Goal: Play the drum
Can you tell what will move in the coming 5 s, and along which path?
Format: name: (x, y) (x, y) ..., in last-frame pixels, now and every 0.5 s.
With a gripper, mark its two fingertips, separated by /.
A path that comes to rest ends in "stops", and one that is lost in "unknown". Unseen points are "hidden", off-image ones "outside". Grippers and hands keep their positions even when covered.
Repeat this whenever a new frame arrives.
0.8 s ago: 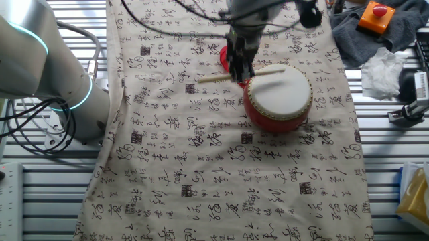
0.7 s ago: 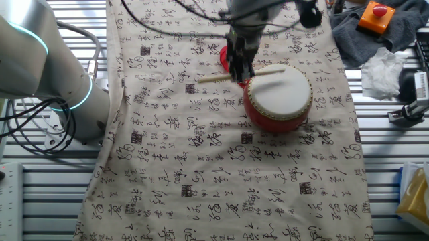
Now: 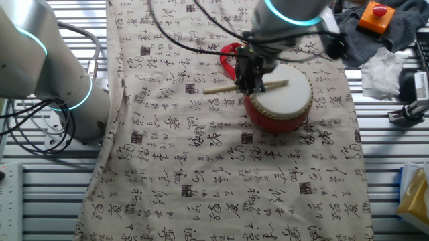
wooden drumstick: (245, 87) (243, 80) (246, 73) (252, 60) (258, 47) (262, 39) (262, 39) (262, 38) (262, 36) (266, 25) (265, 9)
gripper: (238, 86)/(239, 90) (235, 80)/(236, 84) (236, 75)/(236, 80) (240, 59)/(240, 63) (246, 48)/(246, 52) (253, 39)/(253, 43) (254, 39)/(254, 43) (253, 41)/(254, 44) (253, 40)/(254, 44) (258, 27)/(260, 31) (259, 12)/(259, 15)

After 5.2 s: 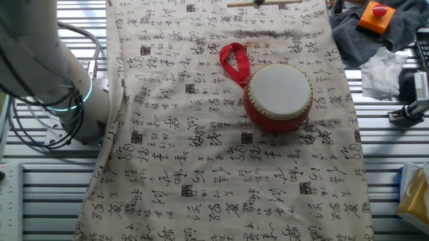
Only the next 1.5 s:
wooden drumstick: (263, 3) (255, 11) (253, 14) (251, 17)
gripper: (252, 7)/(252, 10) (245, 16)/(245, 19) (244, 19)/(244, 22) (243, 15)/(244, 22)

